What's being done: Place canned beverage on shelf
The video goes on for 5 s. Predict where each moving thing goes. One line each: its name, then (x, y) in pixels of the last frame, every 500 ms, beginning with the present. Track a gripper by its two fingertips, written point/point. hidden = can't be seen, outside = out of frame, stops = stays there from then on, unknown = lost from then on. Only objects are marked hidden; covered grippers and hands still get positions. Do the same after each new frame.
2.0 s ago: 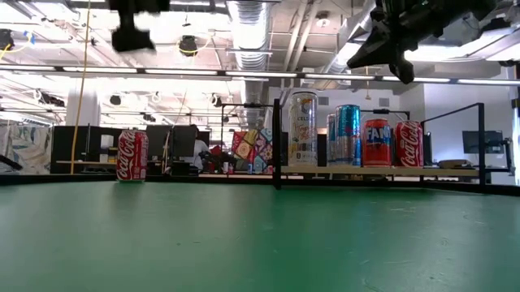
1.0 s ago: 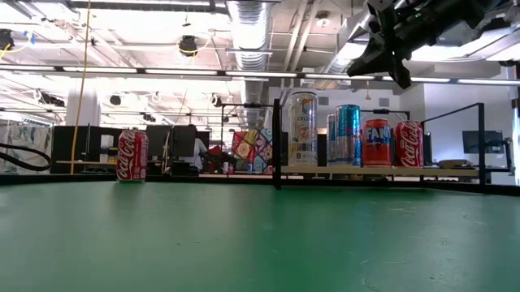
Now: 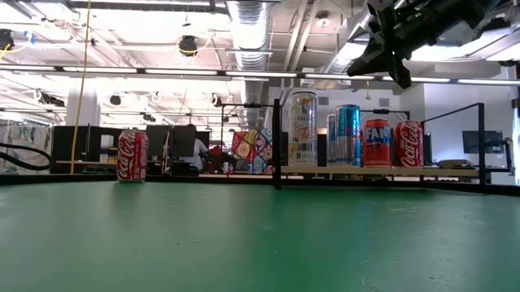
red Fanta can: hidden hidden hidden hidden (232, 78) (290, 116) (305, 133) (306, 143) (308, 151) stops
robot's left gripper: outside outside outside outside (200, 74)/(189, 55) (293, 112)/(293, 101) (302, 129)/(300, 123) (296, 147)/(292, 139) (303, 139)/(302, 127) (253, 55)/(249, 36) (206, 45)/(214, 29)
robot's right gripper: (347, 74)/(348, 74) (347, 74)/(347, 75) (347, 74)/(347, 75) (348, 73)/(348, 73) (354, 64)/(354, 65) (379, 55)/(379, 56) (395, 73)/(395, 73) (406, 83)/(406, 83) (418, 84)/(419, 86) (384, 59)/(384, 63) (314, 45)/(315, 59)

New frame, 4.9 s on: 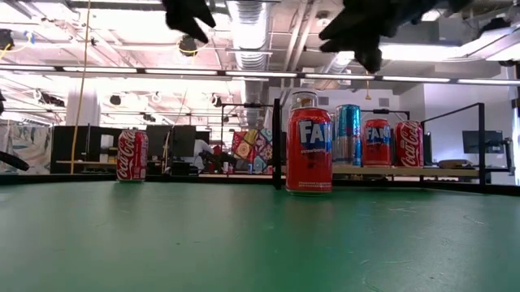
red Fanta can: (310, 151) (310, 151) (310, 151) (317, 143) (357, 120) (398, 110) (391, 130) (388, 140) stops
robot's left gripper: (210, 43)/(216, 29) (190, 53)/(199, 32) (190, 52)/(200, 29) (190, 52)/(200, 30) (191, 52)/(200, 29) (189, 44)/(198, 21) (186, 42)/(195, 18) stops
robot's right gripper: (322, 41)/(322, 52) (309, 79)/(313, 98) (309, 112)/(312, 124) (305, 122)/(309, 131) (367, 80)/(371, 93) (395, 85)/(405, 90) (385, 107)/(394, 110) (379, 117)/(388, 121) (385, 119)/(393, 123) (388, 120)/(395, 124) (388, 121)/(397, 125)

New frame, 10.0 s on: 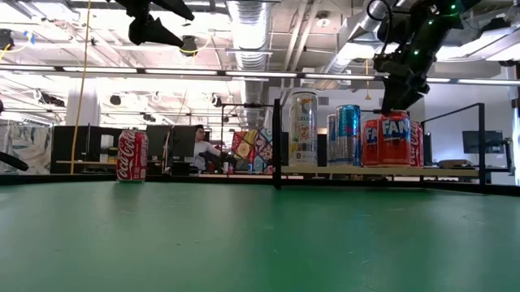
red Coca-Cola can: (132, 156) (132, 156) (132, 156) (131, 156) (131, 156) (136, 154) (158, 147) (211, 107) (281, 85) (334, 121) (343, 143)
robot's left gripper: (185, 45)/(194, 21) (180, 50)/(194, 30) (151, 108)/(173, 104) (132, 123)/(154, 129) (120, 143)/(143, 147) (123, 150)/(142, 152) (147, 142)/(163, 140) (194, 108)/(207, 93) (268, 88)/(279, 70) (329, 117)/(349, 103) (320, 136)/(342, 126)
robot's right gripper: (382, 114)/(392, 117) (359, 68)/(370, 78) (346, 30)/(351, 51) (347, 24)/(350, 47) (347, 22)/(350, 45) (346, 22)/(350, 46) (349, 11)/(350, 38) (339, 3)/(342, 31) (375, 17)/(373, 44) (429, 4)/(417, 30) outside/(420, 23)

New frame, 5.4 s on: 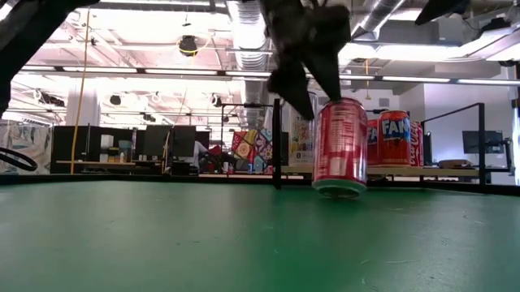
red Coca-Cola can: (340, 148) (330, 147) (327, 147) (329, 145) (334, 142) (338, 138) (318, 150) (318, 150) (320, 148) (332, 139) (347, 129)
robot's left gripper: (312, 120)/(336, 101) (240, 43)/(242, 31) (182, 50)/(189, 25) (172, 59)/(176, 33) (180, 58)/(186, 29) (181, 60)/(189, 31) stops
robot's right gripper: outside/(417, 26) (366, 16)/(375, 42) (318, 80)/(343, 93) (302, 96)/(335, 110) (296, 119)/(332, 131) (316, 103)/(330, 108) (324, 57)/(319, 76) (310, 74)/(325, 94) (309, 110)/(326, 123) (310, 114)/(326, 123) (344, 84)/(354, 96)

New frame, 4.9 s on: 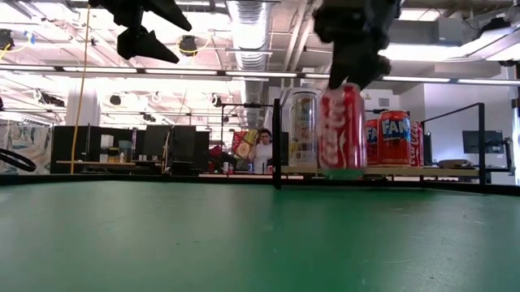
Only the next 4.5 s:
red Coca-Cola can: (341, 131) (372, 119) (403, 107) (434, 95) (430, 122) (428, 135) (430, 137) (433, 138) stops
robot's right gripper: (333, 92)/(345, 104) (392, 52)/(395, 66) (431, 50)/(427, 60) (430, 65)/(427, 71) (431, 97)/(429, 101) (422, 109)/(420, 112) (425, 110)/(423, 113) (430, 110)/(426, 114) (428, 88)/(426, 93) (438, 101)/(438, 102)

